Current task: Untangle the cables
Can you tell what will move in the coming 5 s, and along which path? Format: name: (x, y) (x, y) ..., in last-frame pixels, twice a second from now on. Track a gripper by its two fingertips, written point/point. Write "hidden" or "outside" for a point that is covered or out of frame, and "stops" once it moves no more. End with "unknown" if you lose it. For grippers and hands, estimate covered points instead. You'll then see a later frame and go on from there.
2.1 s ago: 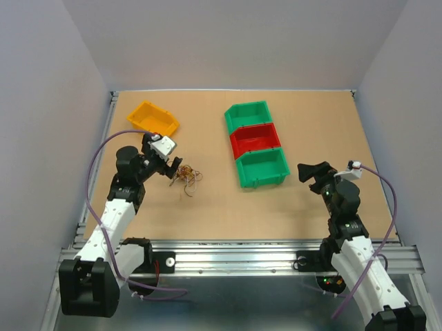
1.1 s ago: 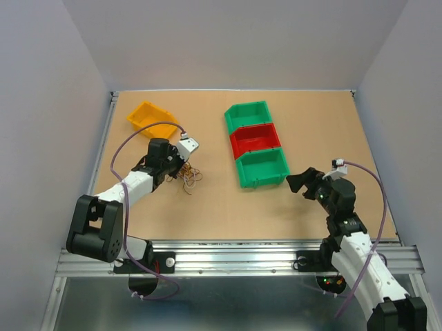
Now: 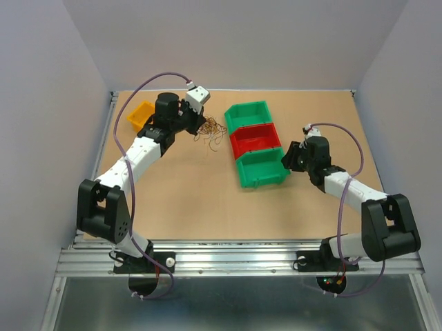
linked green and red bins: (256, 144) (270, 136) (285, 122) (296, 120) stops
short dark brown cable: (211, 131) (210, 140) (211, 143) (212, 146) (213, 147) (216, 148) (219, 150) (212, 142) (210, 144) (217, 156) (220, 164)
long dark brown cable: (212, 130) (211, 140) (211, 143) (213, 146) (214, 147) (216, 148) (219, 150) (209, 141) (205, 140) (212, 150) (215, 157)
yellow cable: (210, 126) (209, 136) (210, 140) (211, 143) (213, 143) (216, 145) (220, 147) (202, 138) (196, 138) (207, 147) (214, 153)
yellow cable: (210, 127) (209, 137) (210, 141) (211, 143) (213, 144) (216, 145) (220, 148) (203, 139) (196, 139) (207, 148) (214, 153)
thin red cable: (211, 129) (210, 138) (211, 142) (212, 145) (213, 146) (216, 147) (219, 149) (208, 141) (204, 140) (210, 149) (212, 155)
thin white cable: (211, 133) (211, 141) (211, 146) (214, 150) (215, 150) (217, 151) (219, 152) (212, 143) (209, 143) (213, 153) (214, 159)
robot's left gripper: (206, 120)/(206, 120) (205, 130)/(205, 130) (205, 132)/(205, 132) (207, 135)/(207, 135) (208, 135)/(208, 135) (211, 136)/(211, 136) (216, 141)/(216, 141) (195, 130)/(195, 130) (171, 123)/(171, 123) (205, 136)/(205, 136) (210, 143)/(210, 143)
robot's right gripper: (282, 159)/(289, 160) (293, 155)/(295, 156) (306, 139)/(308, 140) (305, 120)/(325, 125) (261, 124)/(279, 122) (229, 155)/(241, 145) (223, 157)/(231, 152) (233, 145)/(233, 145) (242, 136)/(242, 136) (224, 148)/(237, 139) (212, 163)/(219, 155)

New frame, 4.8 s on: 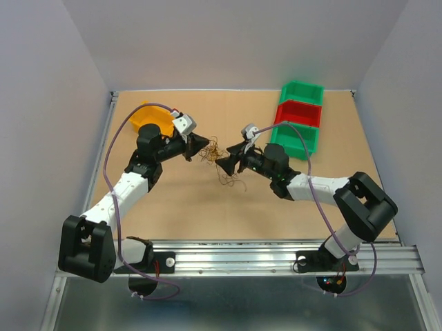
short dark brown cable: (221, 163) (212, 163) (180, 156) (175, 161) stops
long dark brown cable: (216, 156) (208, 153) (179, 135) (180, 140) (209, 151) (204, 163) (215, 169) (222, 165) (232, 148) (241, 110) (237, 116)
yellow cable: (213, 152) (208, 150) (176, 134) (179, 138) (218, 152) (209, 162) (219, 165) (225, 158) (231, 145) (233, 136) (214, 123)
yellow cable: (213, 153) (208, 151) (177, 135) (180, 139) (219, 153) (209, 163) (219, 167) (225, 160) (231, 146) (233, 137) (214, 125)
thin red cable: (213, 154) (207, 152) (183, 138) (181, 145) (214, 161) (206, 165) (213, 172) (218, 172) (225, 153) (222, 155) (208, 148)
thin white cable: (215, 159) (208, 157) (180, 145) (177, 150) (217, 168) (206, 167) (214, 174) (218, 173) (225, 154) (223, 156) (210, 152)
robot's left gripper: (209, 140)/(209, 140) (211, 140)/(211, 140) (144, 115)/(144, 115) (158, 114)/(158, 114) (201, 134)/(201, 134) (207, 143)/(207, 143) (201, 132)/(212, 150) (213, 141)/(222, 161) (223, 146)/(230, 157) (220, 148)/(221, 149) (206, 140)/(207, 141)
robot's right gripper: (214, 160)/(225, 150) (214, 157)/(214, 157) (247, 135)/(247, 135) (269, 135)/(271, 135) (226, 162)/(239, 149) (211, 159)/(212, 159) (213, 155)/(213, 155) (223, 143)/(223, 143) (231, 135)/(231, 135) (251, 80)/(251, 80) (271, 80)/(271, 80)

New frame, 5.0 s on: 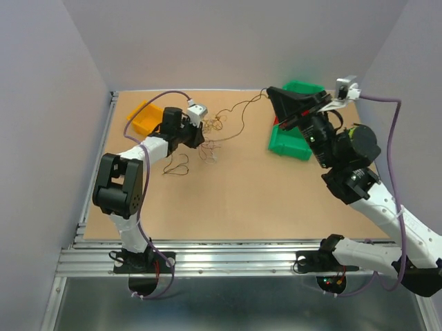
long dark brown cable: (237, 116) (235, 164) (234, 174) (234, 166) (269, 182) (254, 181) (243, 176) (241, 174) (241, 174) (241, 174) (250, 172)
yellow cable: (214, 123) (224, 132) (228, 139) (249, 129) (311, 152) (242, 137) (221, 131) (223, 137) (224, 141) (223, 141) (268, 131)
yellow cable: (214, 125) (224, 134) (227, 141) (231, 129) (241, 155) (241, 168) (233, 180) (229, 185) stops
thin red cable: (208, 148) (219, 148) (221, 150) (202, 131) (189, 124) (193, 120) (205, 127) (215, 138) (218, 144) (216, 143) (190, 127)
thin white cable: (210, 152) (218, 148) (219, 153) (200, 129) (188, 121) (193, 117) (206, 123) (214, 139) (215, 148) (213, 148) (187, 133)
robot's left gripper: (205, 140)/(206, 140) (219, 141)/(220, 142) (224, 148)/(224, 149) (199, 126)/(200, 127) (180, 125)/(181, 125) (184, 123)/(185, 124) (198, 126)/(199, 127) (215, 144)/(216, 145) (214, 145)/(215, 146) (211, 143)/(212, 144) (173, 121)/(174, 121)
robot's right gripper: (268, 86)/(268, 86) (233, 133)/(252, 124) (232, 136)/(232, 136) (262, 133)/(262, 133) (331, 146)/(331, 146) (263, 150)/(270, 145) (235, 153)/(250, 138) (229, 151)/(243, 135) (229, 149)/(243, 134) (237, 137)/(237, 137) (278, 119)/(278, 119)

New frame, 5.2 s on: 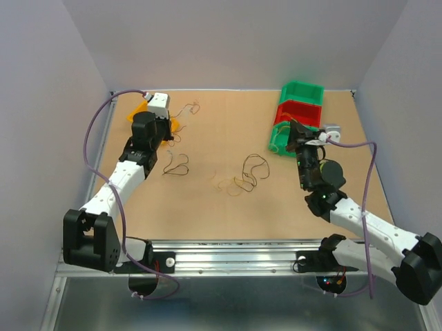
long dark brown cable: (253, 172) (260, 173) (257, 169) (254, 167) (255, 169) (244, 163) (220, 150) stops
yellow cable: (282, 128) (291, 108) (272, 87) (272, 75) (285, 66) (291, 77) (313, 82) (319, 87) (315, 101) (311, 112) (305, 121)
yellow cable: (229, 184) (231, 183) (231, 183) (232, 183) (232, 183) (228, 182) (217, 179) stops
thin red cable: (181, 122) (194, 142) (207, 150) (209, 154) (209, 154) (208, 154) (203, 152) stops
thin white cable: (178, 128) (192, 147) (204, 151) stops
robot's left gripper: (169, 122)/(170, 122) (181, 127)/(193, 132) (207, 135)/(220, 151) (230, 148)/(240, 165) (244, 152)/(251, 162) (235, 149)/(235, 149) (203, 138)/(203, 138) stops
robot's right gripper: (291, 118)/(291, 118) (284, 105)/(284, 105) (265, 73)/(265, 73) (263, 68)/(263, 68) (274, 63)/(274, 63) (281, 72)/(281, 72) (307, 73)/(307, 73) (317, 81)/(317, 81) (313, 93)/(313, 93) (309, 105)/(309, 105) (305, 127)/(305, 127)

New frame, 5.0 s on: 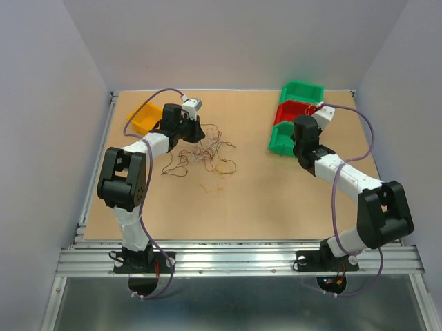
yellow cable: (305, 122) (296, 126) (298, 123) (296, 122) (299, 123) (298, 123) (298, 125) (300, 127) (303, 128) (302, 130) (302, 134)
robot's right gripper: (305, 128)/(305, 128) (294, 136)/(294, 136) (294, 133)/(294, 133) (299, 124)/(306, 126) (290, 110)/(303, 113) (290, 110)/(297, 112) (299, 117)/(299, 117) (299, 124)/(299, 124) (303, 126)/(303, 126) (302, 136)/(302, 136) (303, 136)/(303, 136)

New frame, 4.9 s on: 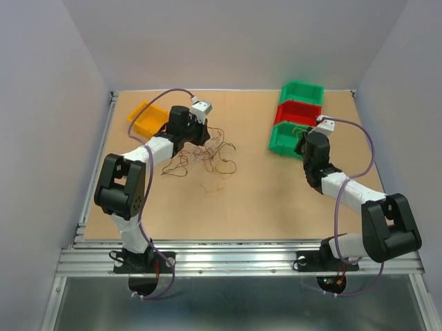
long dark brown cable: (222, 152) (222, 152) (222, 152) (222, 152) (223, 153) (225, 154) (227, 157) (229, 160) (232, 154) (237, 152) (239, 141)
yellow cable: (302, 133) (302, 135) (299, 136) (298, 137) (297, 139) stops
yellow cable: (217, 179) (217, 179) (217, 179) (217, 179) (217, 179) (217, 179) (217, 179) (218, 179) (218, 180) (227, 181) (233, 181)
robot's left gripper: (210, 137)/(210, 137) (210, 137)/(210, 137) (210, 136)/(210, 136) (211, 136)/(211, 136) (214, 140)/(214, 140) (219, 141)/(219, 141) (223, 145)/(223, 145) (228, 151)/(228, 151) (215, 140)/(222, 150) (220, 144)/(227, 157) (235, 155)/(240, 169)
robot's right gripper: (303, 137)/(303, 137) (305, 141)/(305, 141) (298, 136)/(298, 136) (294, 140)/(294, 140) (296, 136)/(300, 137) (279, 133)/(293, 134) (239, 150)/(249, 140) (232, 152)/(236, 148) (238, 135)/(238, 135) (249, 123)/(249, 123) (249, 100)/(249, 100)

